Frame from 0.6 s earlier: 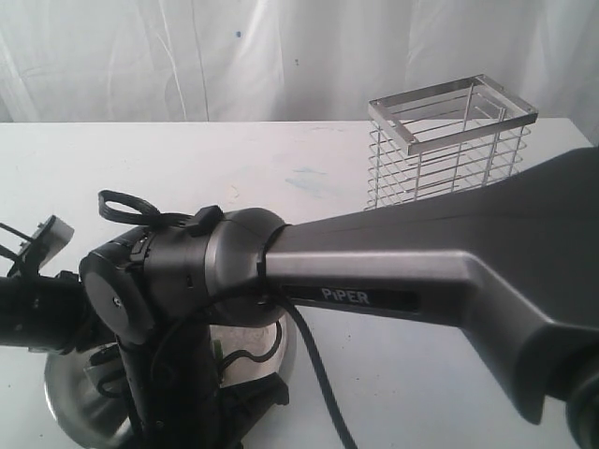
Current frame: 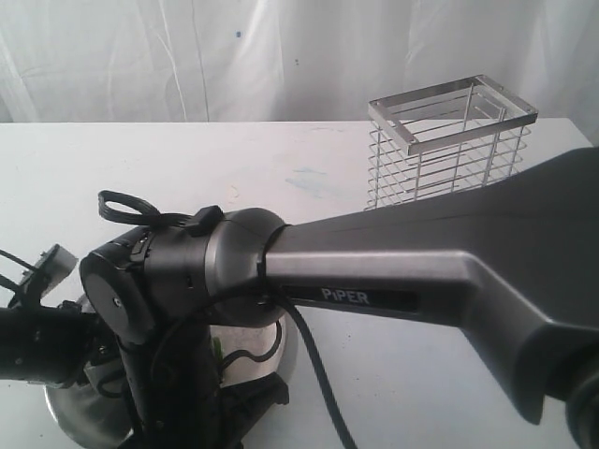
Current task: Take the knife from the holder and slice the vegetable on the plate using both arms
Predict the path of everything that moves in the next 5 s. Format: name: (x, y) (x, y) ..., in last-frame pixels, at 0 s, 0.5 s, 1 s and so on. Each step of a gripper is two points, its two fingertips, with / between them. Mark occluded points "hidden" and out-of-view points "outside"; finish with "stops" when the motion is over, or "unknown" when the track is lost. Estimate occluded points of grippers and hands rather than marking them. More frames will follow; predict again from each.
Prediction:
black knife: hidden hidden hidden hidden hidden hidden hidden hidden hidden (186, 311) (180, 323)
round steel plate: (168, 361) (168, 361) (168, 361) (168, 361) (168, 361) (171, 358) (176, 354) (181, 351) stops
thin cucumber slice: (216, 355) (216, 355) (216, 355) (216, 355) (217, 355) (219, 353) (225, 351) (229, 349) hidden (231, 348) (231, 348)
robot's left gripper: (154, 359)/(157, 357) (161, 379)/(164, 377) (148, 355)/(151, 353) (126, 293)/(129, 291) (116, 310)/(119, 308) (125, 331)/(128, 330) (136, 343)/(139, 342) (146, 346)/(149, 344) (123, 242)/(126, 240) (101, 228)/(103, 226) (63, 148)/(66, 146)
robot's right gripper: outside outside outside outside outside outside outside outside (199, 418)/(221, 408) (186, 369)/(212, 361) (241, 223)/(257, 219)

